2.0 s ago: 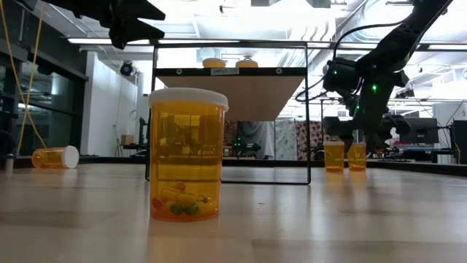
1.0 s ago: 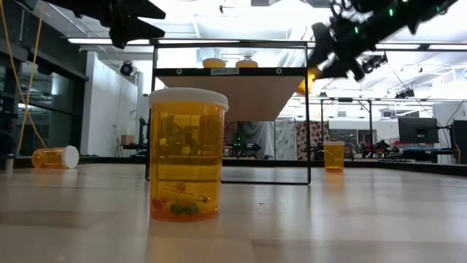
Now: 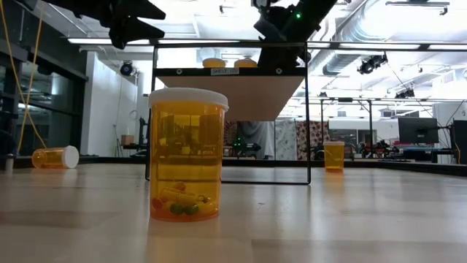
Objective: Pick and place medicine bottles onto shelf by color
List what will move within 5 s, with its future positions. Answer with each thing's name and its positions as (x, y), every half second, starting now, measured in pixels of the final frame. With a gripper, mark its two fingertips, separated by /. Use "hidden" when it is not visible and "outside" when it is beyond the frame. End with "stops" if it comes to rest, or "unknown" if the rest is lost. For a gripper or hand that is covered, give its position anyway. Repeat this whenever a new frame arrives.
robot's left gripper: (165, 34)/(167, 20) (165, 34)/(167, 19) (165, 34)/(167, 19) (165, 34)/(167, 19) (165, 35)/(167, 21) (166, 32)/(168, 17) (163, 38)/(167, 25) (115, 112)/(130, 110) (73, 122)/(80, 129) (64, 134)/(56, 143) (63, 143)/(53, 152)
robot's right gripper: (257, 78)/(266, 81) (257, 78)/(267, 81) (257, 75)/(272, 80) (291, 57)/(305, 60) (323, 88)/(336, 89) (318, 11)/(319, 34) (314, 23)/(316, 43) stops

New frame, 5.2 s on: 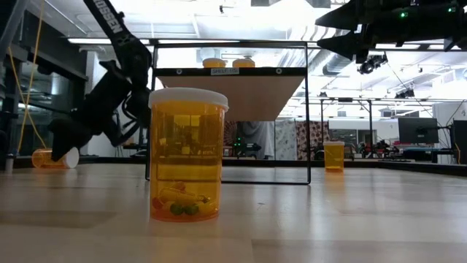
amber pill bottle with white cap: (55, 158) (55, 158) (55, 158) (55, 155) (73, 134) (125, 81) (153, 38) (173, 41) (182, 47) (191, 54) (198, 59)
robot's left gripper: (63, 149)/(53, 158) (63, 156)/(50, 165) (60, 156)/(49, 163) (57, 154)/(47, 160) (72, 139)/(66, 143) (125, 82)/(129, 83) (150, 47)/(153, 35) (183, 50)/(183, 37) (205, 68)/(206, 60) (204, 66)/(205, 60) (203, 30)/(205, 15)

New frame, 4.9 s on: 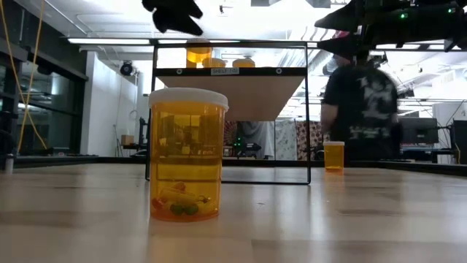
amber pill bottle with white cap: (334, 156) (334, 156) (334, 156) (334, 156) (334, 156) (334, 156) (328, 147) (304, 106) (281, 65) (257, 66) (254, 62)
robot's left gripper: (205, 36)/(207, 23) (182, 29)/(180, 10) (166, 24)/(163, 3) stops
robot's right gripper: (314, 25)/(316, 45) (319, 66)/(335, 79) (324, 119)/(348, 129) (318, 138)/(341, 147) (317, 141)/(341, 150) (323, 144)/(342, 150) (323, 143)/(337, 148) (315, 92)/(324, 101) (287, 35)/(293, 49) (250, 56)/(259, 64) (249, 49)/(259, 59)

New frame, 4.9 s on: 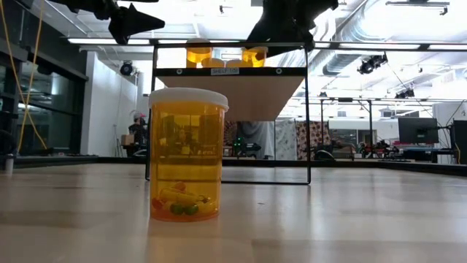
robot's left gripper: (166, 24)/(163, 3) (166, 25)/(163, 3) (166, 25)/(163, 3) (166, 25)/(163, 4) (166, 25)/(163, 4) (166, 25)/(163, 3) (170, 15)/outside outside (247, 70)/(208, 55) (245, 117)/(190, 105) (246, 120)/(191, 110)
robot's right gripper: (249, 50)/(258, 60) (250, 46)/(259, 57) (245, 38)/(259, 54) (260, 22)/(272, 38) (303, 21)/(307, 41) outside/(314, 8) outside/(312, 11) outside/(312, 11) outside/(312, 12) outside/(312, 12) outside/(312, 14)

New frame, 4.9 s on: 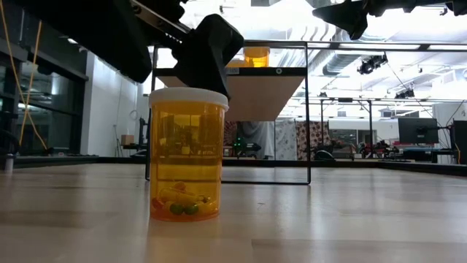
amber bottle with colorful pills: (187, 154) (187, 154) (186, 154) (186, 154) (190, 154) (194, 154) (198, 154) (200, 154) (202, 154) (205, 154) (210, 153)
robot's left gripper: (246, 120)/(191, 110) (243, 123)/(188, 114) (243, 121)/(177, 121) (244, 121)/(180, 121) (254, 162)/(196, 178) (268, 144)/(217, 154) (266, 146)/(217, 154) (266, 146)/(216, 154) (267, 146)/(219, 155) (271, 142)/(224, 152) (267, 143)/(230, 151)

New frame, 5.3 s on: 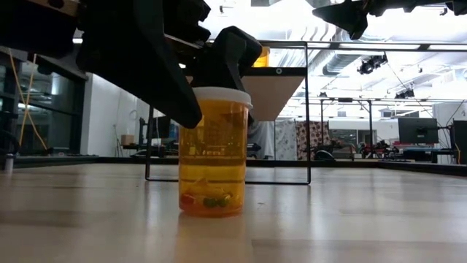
amber bottle with colorful pills: (214, 152) (188, 9) hidden (234, 44) (229, 54) stops
robot's left gripper: (267, 140)/(234, 146) (233, 33)/(200, 19) outside (243, 43)/(244, 36) (236, 53)/(237, 47) (235, 52)/(236, 44) outside outside (152, 41)/(152, 30) (141, 32)/(141, 32) (130, 54)/(130, 54)

